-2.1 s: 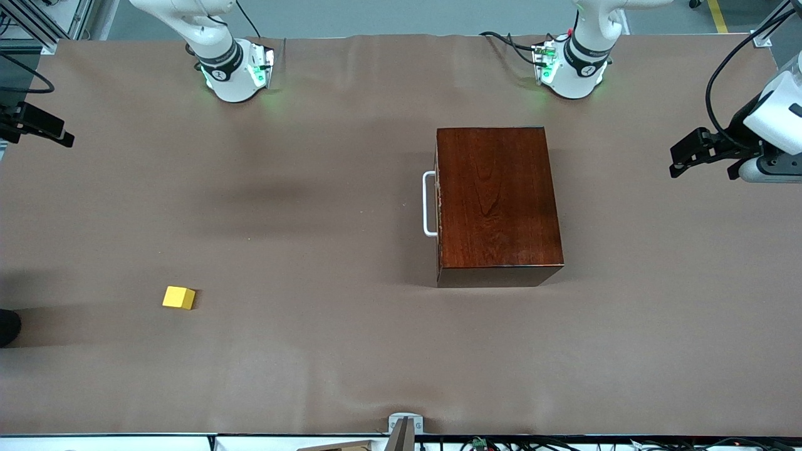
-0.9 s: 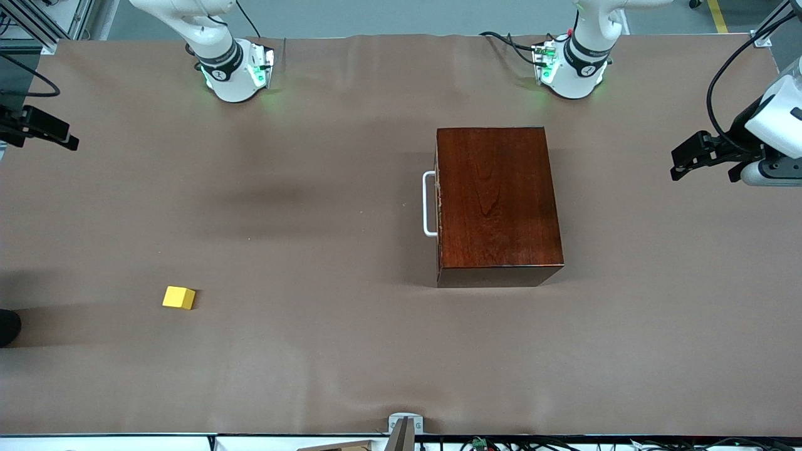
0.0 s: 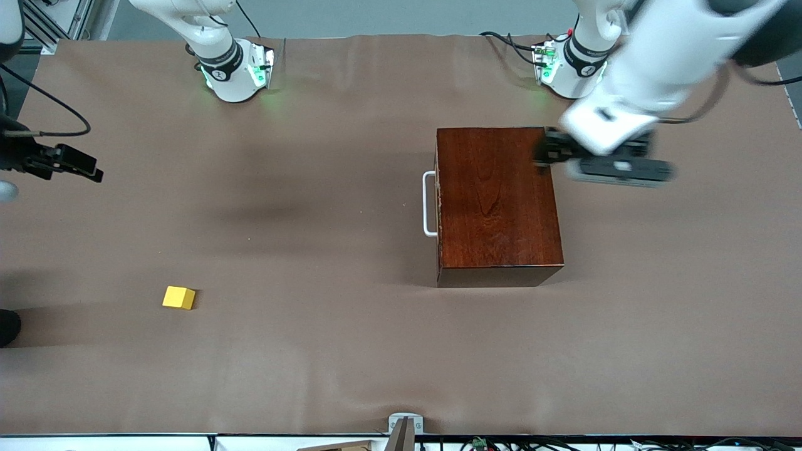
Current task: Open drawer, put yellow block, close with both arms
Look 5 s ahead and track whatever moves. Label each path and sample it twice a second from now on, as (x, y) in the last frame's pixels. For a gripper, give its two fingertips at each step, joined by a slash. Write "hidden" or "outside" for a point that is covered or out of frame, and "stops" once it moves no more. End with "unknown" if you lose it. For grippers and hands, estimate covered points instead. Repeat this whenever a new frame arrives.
wooden drawer with white handle: (485, 205) (485, 205) (485, 205) (485, 205) (485, 205) (485, 205) (485, 205) (485, 205) (484, 205) (475, 205) (460, 205)
robot's left gripper: (539, 172)/(590, 176) (418, 149)/(465, 150) (378, 140)/(418, 146) (390, 163)/(428, 166) (393, 183)/(430, 184) (389, 192)/(425, 192) (390, 196)/(425, 195) (393, 198)/(427, 197) (393, 202)/(426, 201) (380, 207)/(414, 204) (366, 204)/(400, 203)
robot's right gripper: (53, 175)/(100, 177) (61, 178)/(106, 180) (64, 183)/(109, 186) (77, 200)/(120, 203) (86, 208)/(128, 210) (92, 217)/(133, 219) (108, 236)/(148, 238) (120, 253)/(158, 255) (135, 270)/(171, 272) (140, 283)/(175, 285) (151, 290)/(184, 292)

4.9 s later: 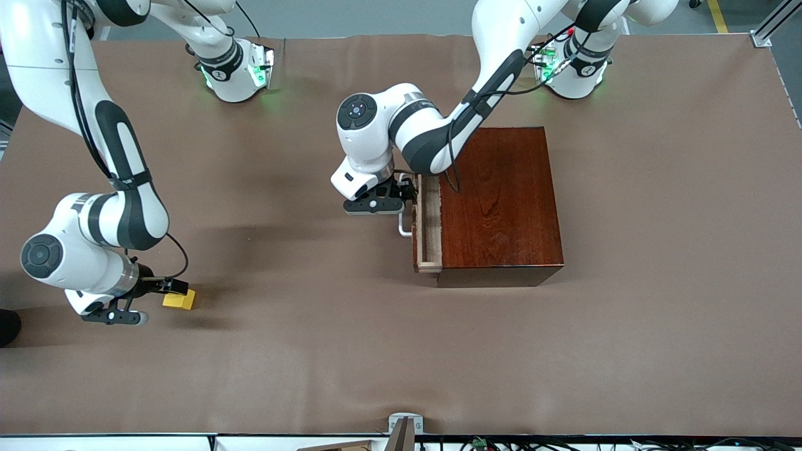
yellow block: (179, 298) (179, 298) (179, 298) (178, 298) (173, 297) (154, 295) (150, 299) (153, 296) (188, 286) (224, 277) (274, 260)
wooden drawer with white handle: (461, 205) (451, 205) (444, 205) (436, 205) (430, 205) (426, 205) stops
robot's left gripper: (367, 205)/(401, 204) (357, 202)/(392, 202) (349, 201)/(384, 202) (342, 200)/(378, 201) (336, 198)/(371, 200) (331, 196)/(366, 199) (328, 195)/(363, 199) (321, 190)/(357, 194) (313, 174)/(352, 178) (406, 167)/(452, 167) (556, 176)/(609, 183)
robot's right gripper: (149, 289)/(183, 291) (157, 292)/(190, 294) (163, 296)/(195, 298) (169, 298)/(188, 299) (163, 297)/(182, 297) (142, 295)/(163, 291) (135, 304)/(156, 292) (137, 305)/(153, 285) (164, 305)/(171, 282) (209, 297)/(210, 274) (274, 274)/(268, 253)

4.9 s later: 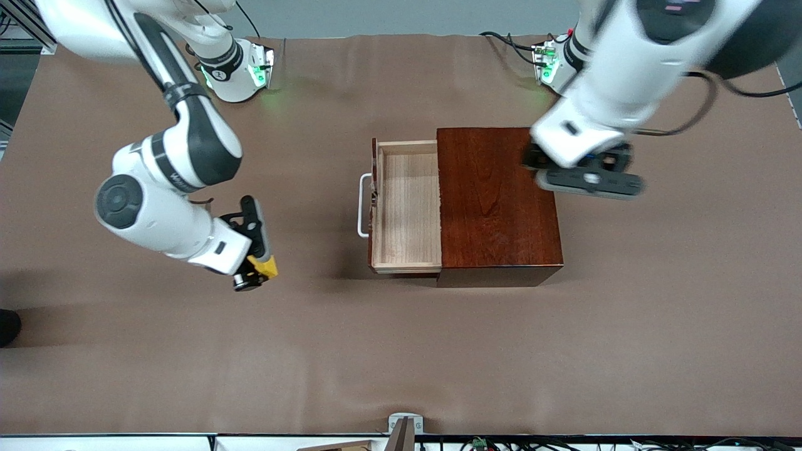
yellow block: (264, 264) (325, 239) (364, 222) (387, 212) (406, 204) stops
robot's left gripper: (534, 175)/(586, 181) (636, 167)/(690, 168) (661, 162)/(716, 162) (667, 164)/(722, 165) (672, 169)/(726, 170) (669, 170)/(722, 170) (669, 170)/(722, 171) (668, 171)/(720, 171) (668, 171)/(720, 171) (668, 171)/(720, 171) (652, 169)/(702, 172)
robot's right gripper: (264, 278)/(259, 256) (325, 253)/(315, 233) (364, 230)/(357, 209) (388, 218)/(384, 197) (404, 214)/(401, 194) (410, 213)/(408, 194) (412, 216)/(409, 187) (411, 219)/(408, 186) (375, 218)/(381, 181) (267, 242)/(295, 206) (151, 228)/(195, 200)

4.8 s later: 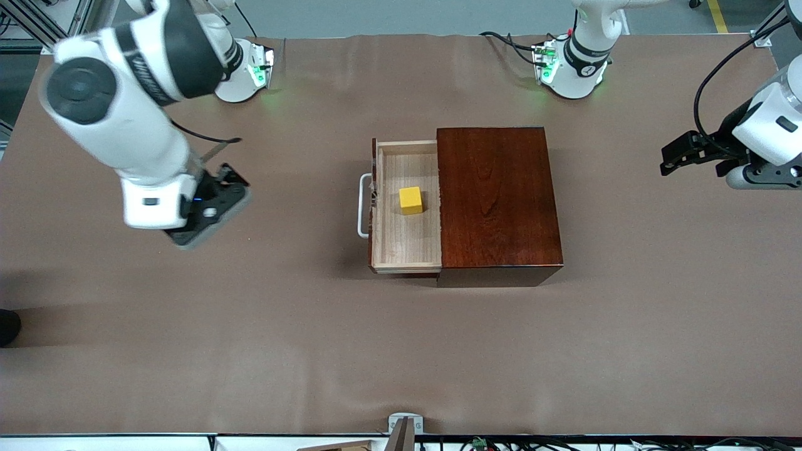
wooden drawer with white handle: (420, 205) (420, 205) (420, 205) (420, 205) (420, 205) (420, 205) (420, 205) (426, 205) (442, 205) (474, 205) (485, 205)
robot's left gripper: (665, 171)/(716, 172) (592, 149)/(645, 161) (447, 88)/(488, 115) (365, 108)/(379, 146) (344, 144)/(345, 181) (356, 175)/(353, 210) (362, 191)/(361, 224) (368, 193)/(366, 226) (383, 192)/(383, 227) (420, 193)/(422, 228) (434, 193)/(435, 227)
robot's right gripper: (202, 235)/(240, 204) (86, 219)/(138, 197) (23, 188)/(79, 178) (36, 169)/(87, 168) (30, 171)/(81, 171) (26, 172)/(76, 173) (22, 173)/(72, 174) stops

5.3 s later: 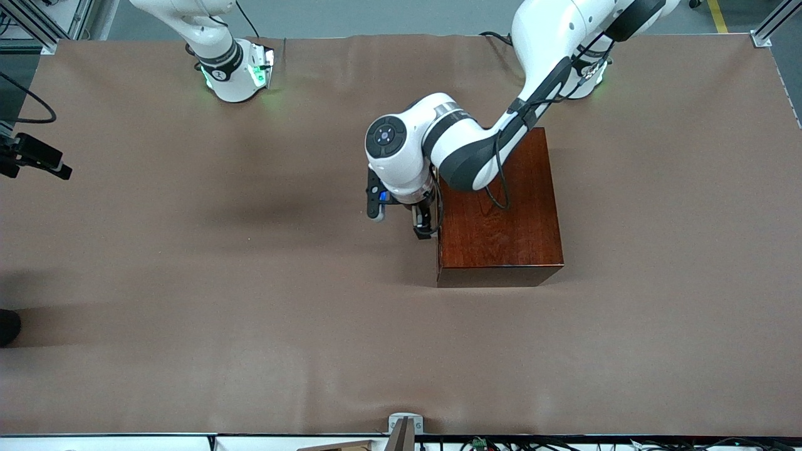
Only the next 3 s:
robot's left gripper: (427, 197)/(428, 231) (393, 205)/(405, 241) (511, 194)/(551, 228) (629, 192)/(682, 218) (644, 175)/(700, 187) (671, 162)/(727, 165) (679, 151)/(734, 152)
robot's right gripper: (19, 173)/(68, 175) (25, 176)/(73, 177) (29, 175)/(77, 176) (27, 160)/(76, 162) (27, 150)/(74, 157) stops

